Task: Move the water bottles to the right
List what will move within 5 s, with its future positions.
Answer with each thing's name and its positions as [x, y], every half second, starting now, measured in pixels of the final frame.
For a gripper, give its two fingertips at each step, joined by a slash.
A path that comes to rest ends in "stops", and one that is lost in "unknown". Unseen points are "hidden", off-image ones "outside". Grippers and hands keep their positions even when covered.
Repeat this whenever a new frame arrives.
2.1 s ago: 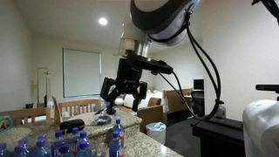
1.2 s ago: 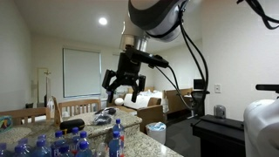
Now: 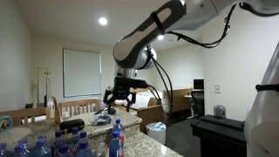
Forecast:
gripper: [126, 111]/[109, 112] [128, 122]/[111, 125] [129, 129]/[111, 133] [126, 132]/[108, 137] [126, 132]/[111, 136] [122, 134]/[115, 136] [119, 135]/[118, 136] [123, 134]/[116, 136] [128, 128]/[113, 132] [126, 125]/[111, 131] [123, 134]/[114, 137]

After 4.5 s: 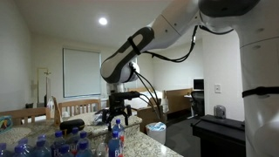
blue-capped Fiji water bottle: [116, 149] [116, 149] [116, 149] [116, 149] [116, 149] [115, 149] [115, 149] [118, 145] [126, 128] [134, 118] [143, 108]
gripper: [126, 125]/[111, 130] [123, 133]/[114, 137] [119, 137]/[118, 138] [121, 136]/[115, 138] [119, 134]/[105, 138] [119, 134]/[108, 137] [117, 136]/[111, 137] [121, 133]/[115, 134] [129, 112]/[123, 113] [147, 91]/[142, 91] [149, 89]/[145, 89]

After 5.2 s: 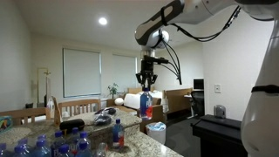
blue-capped Fiji water bottle: [146, 104] [138, 109] [135, 116] [133, 120] [131, 121] [129, 123] [128, 125] [129, 128] [130, 129] [130, 130] [131, 131]
gripper: [149, 91]/[144, 91] [140, 96]/[136, 96] [136, 105]/[132, 105] [134, 108]/[130, 109] [132, 111]/[128, 112] [130, 111]/[126, 112] [129, 113]/[126, 114] [130, 116]/[127, 117] [131, 117]/[128, 118] [131, 116]/[127, 117] [132, 112]/[124, 114]

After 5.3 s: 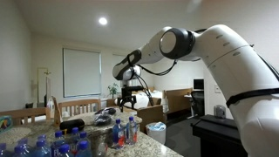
gripper: [133, 110]/[123, 112] [135, 104]/[125, 105] [120, 111]/[105, 112] [93, 131]/[71, 132] [97, 132]/[75, 136] [99, 142]/[76, 147] [97, 149]/[83, 152] [92, 151]/[87, 152] [94, 144]/[77, 149] [91, 144]/[76, 148] [88, 146]/[80, 148]

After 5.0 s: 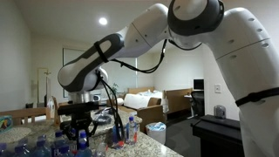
blue-capped Fiji water bottle: [84, 155] [86, 154] [98, 137] [125, 106] [140, 97] [141, 100] [141, 104] [139, 109] [139, 114] [138, 119] [138, 123]
gripper: [88, 146]/[80, 148] [90, 143]/[82, 146] [100, 117]/[93, 119] [128, 91]/[122, 91] [142, 85]/[138, 86] [143, 89]/[139, 89] [143, 93]/[139, 94] [141, 100]/[138, 100] [141, 104]/[137, 105] [141, 108]/[137, 109] [140, 113]/[136, 114]

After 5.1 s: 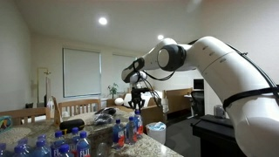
blue-capped Fiji water bottle: [138, 123] [141, 125] [142, 126] [142, 126] [141, 126] [141, 126] [139, 126] [139, 127] [139, 127] [141, 129] [141, 129]
gripper: [140, 113]/[136, 114] [143, 114]/[140, 114] [144, 115]/[140, 116] [144, 115]/[140, 116] [143, 115]/[139, 116] [143, 114]/[139, 115] [141, 115]/[137, 116] [140, 115]/[136, 116] [140, 116]/[137, 117] [141, 112]/[134, 114] [142, 104]/[131, 107]

